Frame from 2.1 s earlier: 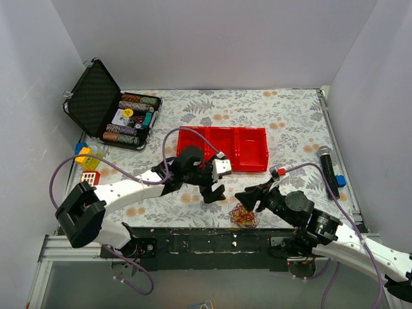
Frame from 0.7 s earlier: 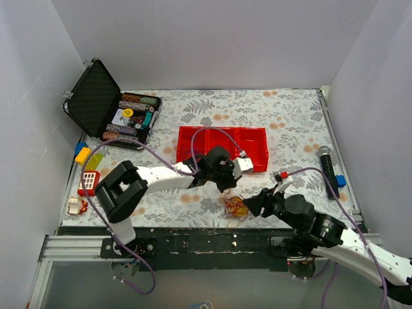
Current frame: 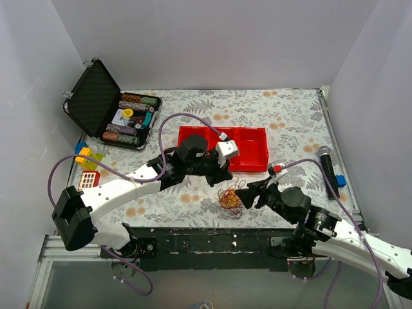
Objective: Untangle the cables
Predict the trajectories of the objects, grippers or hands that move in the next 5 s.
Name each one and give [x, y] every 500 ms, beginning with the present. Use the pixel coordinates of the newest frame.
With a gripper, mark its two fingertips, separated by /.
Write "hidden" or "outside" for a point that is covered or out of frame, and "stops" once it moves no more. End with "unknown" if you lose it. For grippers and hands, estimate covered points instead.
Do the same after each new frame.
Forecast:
red cable: [231, 200] [229, 192] [230, 206] [230, 213] [232, 213] [232, 213] [230, 211] [229, 209] [230, 208] [230, 209] [230, 215]
yellow cable: [229, 198] [228, 189] [234, 172] [241, 148] [243, 119] [227, 88] [207, 71] [209, 76] [218, 87] [199, 76] [170, 73]
yellow cable: [229, 200] [227, 191] [232, 201] [232, 208] [233, 207] [232, 203] [229, 199] [227, 199] [225, 199] [225, 200] [227, 207]
yellow cable: [229, 200] [227, 191] [232, 201] [232, 208] [233, 207] [232, 203] [229, 199] [227, 199] [225, 199] [225, 200] [227, 207]
robot's left gripper: [232, 177]/[233, 178] [237, 176]/[237, 177] [244, 165]/[244, 166] [248, 109]/[249, 110] [244, 63]/[245, 65] [216, 17]/[217, 19] outside [188, 11]/[191, 13] [204, 23]/[206, 25] outside/[173, 1] outside
robot's right gripper: [235, 190]/[247, 184] [231, 184]/[242, 179] [227, 183]/[237, 179] [232, 202]/[241, 198] [231, 204]/[245, 199] [229, 205]/[244, 200] [229, 206]/[243, 201] [230, 201]/[243, 194] [221, 185]/[235, 176] [221, 183]/[223, 182] [220, 200]/[227, 196]

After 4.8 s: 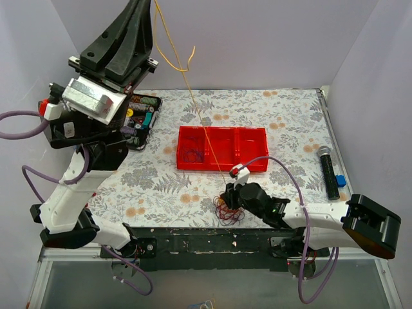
red cable: [229, 212] [232, 220] [234, 221] [235, 220] stops
yellow cable: [183, 71] [151, 76] [64, 55] [155, 77] [235, 87] [226, 78] [210, 90] [219, 94] [223, 103] [222, 128] [223, 137]
yellow cable: [226, 204] [228, 212] [230, 214] [233, 213] stops
yellow cable: [226, 204] [228, 212] [230, 214] [233, 213] stops
robot's left gripper: outside outside outside [123, 11]/[126, 12] [218, 8]/[220, 10] outside [203, 5]/[205, 6] [214, 5]/[216, 6] [221, 18]/[223, 19] [222, 72]/[223, 73] [213, 87]/[214, 88]
robot's right gripper: [221, 194]/[225, 192] [221, 205]/[229, 201] [224, 206]/[233, 201] [219, 196]/[233, 188] [233, 188]/[246, 183] [245, 186]/[258, 183] [245, 187]/[258, 185] [245, 189]/[258, 186] [243, 190]/[256, 187] stops

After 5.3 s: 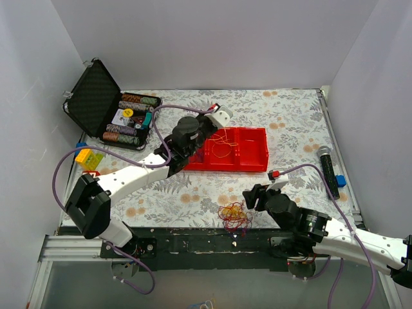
red cable: [235, 218] [235, 218] [235, 218] [235, 218] [235, 218] [235, 218] [235, 218] [236, 218] [236, 218] [233, 207] [229, 200]
yellow cable: [223, 142] [223, 146] [225, 148] [223, 150] [223, 151] [223, 149] stops
yellow cable: [233, 211] [233, 211] [233, 211] [233, 211] [233, 211] [233, 211] [233, 211] [234, 211] [234, 210] [232, 195] [228, 187]
yellow cable: [233, 211] [233, 211] [233, 211] [233, 211] [233, 211] [233, 211] [233, 211] [234, 211] [234, 210] [232, 195] [228, 189]
robot's left gripper: [213, 111]/[214, 112] [214, 117]/[215, 118] [225, 120]/[226, 121] [222, 132]/[222, 132] [219, 127]/[226, 138] [212, 122]/[222, 135] [208, 148]/[217, 169] [222, 204]/[220, 221] [229, 205]/[229, 206] [229, 189]/[229, 190] [231, 182]/[231, 183]
robot's right gripper: [244, 192]/[256, 190] [244, 192]/[257, 190] [245, 193]/[257, 191] [245, 193]/[257, 192] [244, 193]/[256, 191] [247, 186]/[263, 185] [242, 176]/[259, 175] [244, 184]/[258, 182] [245, 188]/[257, 185] [240, 188]/[254, 182] [229, 194]/[242, 184]

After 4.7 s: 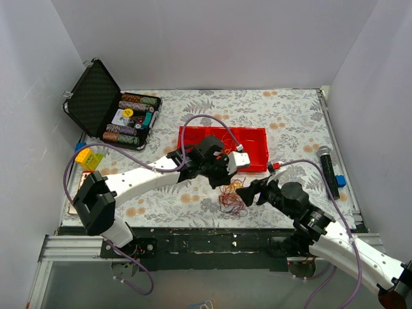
red cable: [232, 201] [230, 200] [233, 203] [240, 211] stops
yellow cable: [231, 187] [230, 186] [235, 182] [239, 155] [198, 97] [192, 115] [239, 129] [223, 135] [222, 138] [229, 135] [224, 135]
yellow cable: [231, 189] [230, 189] [235, 189] [237, 188] [206, 145] [181, 167] [247, 168] [212, 179] [214, 190] [230, 180] [215, 182]
robot's left gripper: [230, 183]/[230, 184] [232, 183]/[232, 185] [240, 174]/[240, 175] [241, 104]/[242, 105] outside [203, 31]/[205, 33] [226, 76]/[227, 78] [230, 80]/[231, 82] stops
robot's right gripper: [237, 189]/[250, 182] [227, 190]/[241, 180] [228, 191]/[240, 184] [230, 204]/[242, 198] [227, 206]/[239, 201] [222, 190]/[237, 180] [225, 164]/[242, 150] [219, 162]/[230, 153] [209, 166]/[222, 152] [215, 164]/[229, 151] [210, 163]/[223, 152]

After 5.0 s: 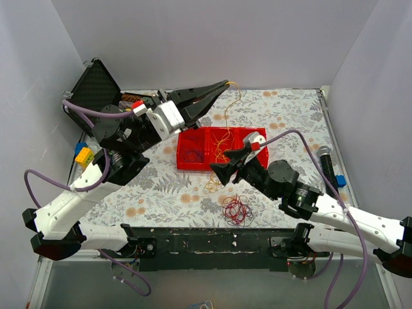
yellow cable: [224, 135] [232, 129] [230, 113] [210, 100] [212, 109] [223, 134] [219, 141] [221, 147] [223, 152] stops
yellow cable: [214, 182] [232, 185] [232, 190] [231, 193] [228, 190] [223, 182] stops
robot's left gripper: [229, 81]/[230, 83] [225, 72]/[226, 75] [216, 42]/[218, 44] outside/[185, 2] [227, 61]/[228, 62] [229, 87]/[230, 88] [222, 87]/[224, 88] [227, 109]/[228, 110] [234, 133]/[235, 134] [223, 145]/[224, 145] [220, 140]/[229, 150]
robot's right gripper: [210, 163]/[223, 152] [210, 171]/[215, 167] [221, 198]/[228, 194] [226, 206]/[231, 203] [225, 191]/[231, 187] [233, 190]/[240, 186] [236, 191]/[243, 187] [238, 190]/[245, 187] [241, 189]/[248, 186] [242, 191]/[249, 188] [242, 192]/[248, 189]

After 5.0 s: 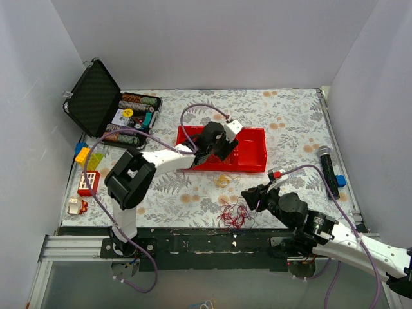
yellow cable: [223, 181] [223, 181] [223, 181] [223, 181] [223, 179] [223, 166] [224, 152] [222, 153] stops
robot's left gripper: [220, 140]/[229, 150] [222, 131]/[232, 146] [218, 178]/[219, 192] [222, 182]/[221, 191] [221, 183]/[220, 185] [232, 144]/[232, 146] [225, 140]/[226, 141] [218, 135]/[225, 140] [220, 119]/[238, 134] [224, 188]/[222, 206] [227, 197]/[223, 207]
robot's right gripper: [242, 192]/[248, 189] [241, 191]/[248, 188] [243, 189]/[250, 186] [244, 189]/[250, 186] [244, 188]/[250, 186] [248, 184]/[253, 182] [251, 184]/[256, 182] stops

